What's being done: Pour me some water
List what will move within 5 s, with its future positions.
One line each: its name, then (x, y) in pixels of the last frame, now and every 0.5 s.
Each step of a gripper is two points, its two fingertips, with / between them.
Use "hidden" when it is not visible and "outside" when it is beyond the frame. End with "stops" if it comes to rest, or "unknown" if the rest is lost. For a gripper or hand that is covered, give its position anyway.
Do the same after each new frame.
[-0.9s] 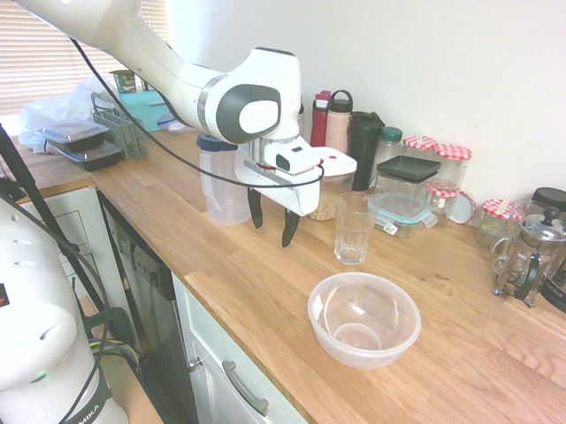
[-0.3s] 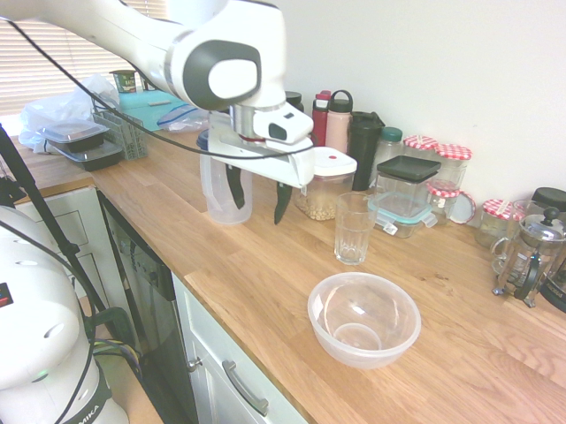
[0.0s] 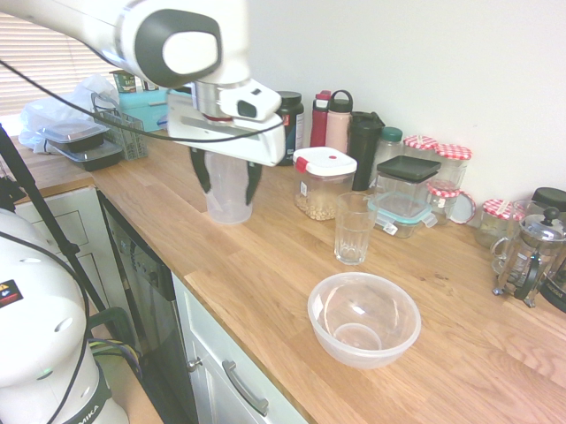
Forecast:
clear plastic pitcher with blue lid: (226, 174) (226, 174) (226, 174) (226, 174) (227, 174) (226, 175) (217, 152) (242, 145) (323, 163) (416, 188) (418, 224)
gripper: (236, 194)/(198, 184) (210, 157)/(171, 155) (230, 174)/(195, 171) (232, 171)/(203, 169) (225, 173)/(209, 171) (219, 174)/(216, 173) (209, 150)/(206, 150) (254, 138)/(249, 139) (370, 121)/(364, 122) (466, 165)/(461, 166) (446, 191)/(443, 193)

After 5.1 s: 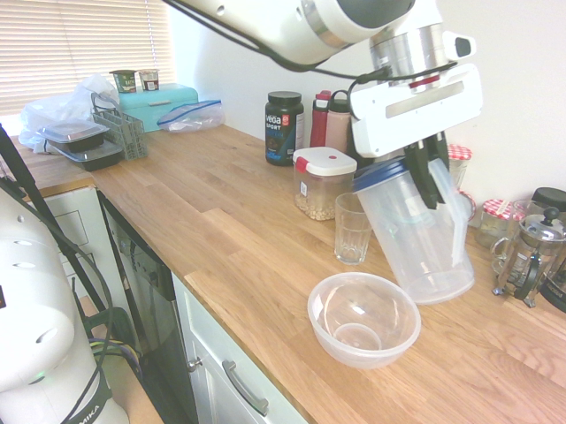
clear plastic pitcher with blue lid: (415, 229) (402, 231) (415, 225) (411, 202) (356, 151) (300, 134) (259, 148) (240, 160) (242, 169) (244, 175) (246, 177)
gripper: (440, 196)/(436, 198) (422, 197)/(418, 199) (427, 187)/(423, 189) (423, 178)/(420, 180) (387, 107)/(383, 109) (272, 107)/(268, 108) (231, 137)/(228, 137) (230, 162)/(227, 161) (232, 174)/(229, 173) (230, 176)/(227, 176) (231, 183)/(224, 182)

